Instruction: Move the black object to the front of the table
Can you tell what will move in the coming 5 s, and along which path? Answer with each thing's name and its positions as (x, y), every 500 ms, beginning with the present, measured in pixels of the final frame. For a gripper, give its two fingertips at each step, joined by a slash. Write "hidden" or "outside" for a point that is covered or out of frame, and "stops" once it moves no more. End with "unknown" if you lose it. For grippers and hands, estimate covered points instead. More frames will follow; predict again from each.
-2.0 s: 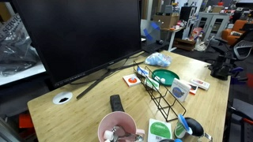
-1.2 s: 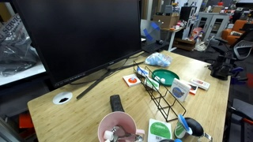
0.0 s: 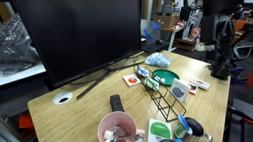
gripper: (223, 56)/(211, 60) (206, 64)/(192, 69) (168, 68)/(147, 70) (168, 68)/(148, 70) (160, 72)/(140, 74) (133, 84)/(113, 89) (131, 97)/(113, 106) (133, 102)/(116, 110) (128, 105)/(111, 112) (126, 106)/(110, 113) (126, 107)/(111, 113)

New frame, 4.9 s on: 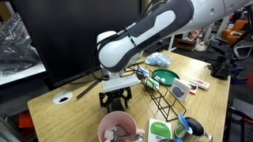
black rectangular case: (117, 105) (116, 105) (115, 96) (126, 83) (153, 74) (168, 74) (176, 78) (196, 86) (216, 93) (224, 99) (227, 106)
gripper: (126, 107)/(110, 113) (121, 108)/(112, 111) (118, 99)/(109, 101) (128, 82)/(118, 85) (155, 72)/(147, 76) (167, 73)/(160, 77) (171, 76)/(165, 80) (200, 85)/(196, 91) (224, 96)/(221, 101) (225, 97)/(223, 102) (230, 106)/(232, 113)

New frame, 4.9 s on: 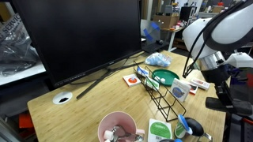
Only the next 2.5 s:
black rectangular case: (229, 106) (215, 110) (209, 113) stops
gripper: (231, 105)/(232, 112) (215, 108)/(220, 115) (207, 110)/(213, 117) (202, 103)/(211, 115) (201, 89)/(211, 100) (203, 85)/(213, 96)

